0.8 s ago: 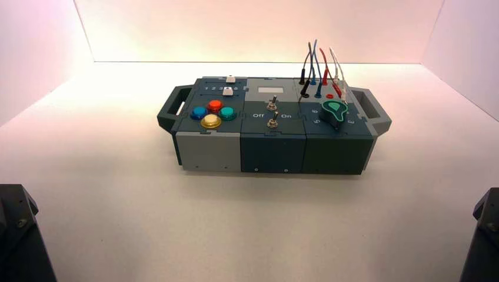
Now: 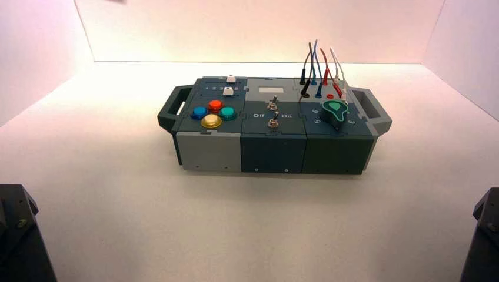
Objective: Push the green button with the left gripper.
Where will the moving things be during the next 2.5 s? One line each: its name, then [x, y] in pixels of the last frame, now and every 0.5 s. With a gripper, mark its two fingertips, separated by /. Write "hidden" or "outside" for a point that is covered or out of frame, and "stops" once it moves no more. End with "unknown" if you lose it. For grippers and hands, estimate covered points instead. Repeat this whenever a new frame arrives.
robot's left gripper: outside [210, 71]/[210, 72] [231, 97]/[232, 97] [230, 106]/[230, 106] [229, 108]/[229, 108] [220, 91]/[220, 91]

